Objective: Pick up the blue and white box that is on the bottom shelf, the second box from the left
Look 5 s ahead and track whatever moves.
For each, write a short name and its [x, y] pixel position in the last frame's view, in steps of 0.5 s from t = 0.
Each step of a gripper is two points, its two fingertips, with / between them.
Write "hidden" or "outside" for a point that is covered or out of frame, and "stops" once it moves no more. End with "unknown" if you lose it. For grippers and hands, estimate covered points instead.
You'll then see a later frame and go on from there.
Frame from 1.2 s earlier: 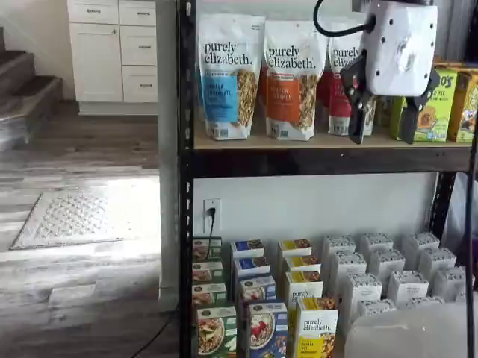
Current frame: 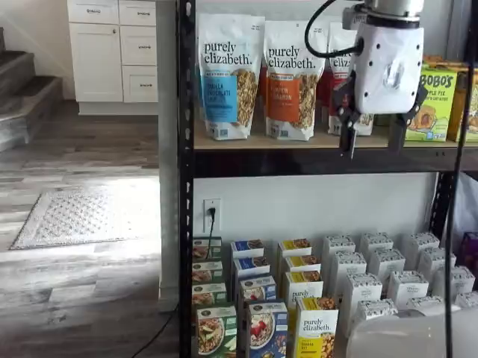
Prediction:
robot gripper: [347, 157]/[394, 154] [336, 180]/[383, 177] [325, 206]/[370, 203] [320, 228]/[363, 226] [317, 247]/[359, 245] [316, 265]/[356, 262] [304, 283]/[342, 280] [289, 296]/[326, 296] [279, 306]/[316, 304] [273, 313]/[310, 310] [272, 316]/[308, 312]

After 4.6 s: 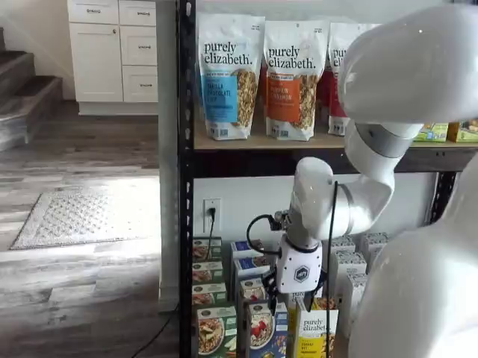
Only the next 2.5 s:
robot gripper: [272, 314]/[308, 311] [272, 316]/[308, 312] [271, 316]/[306, 312] [272, 317]/[306, 312] [271, 320]/[305, 315] [267, 322]/[300, 317]

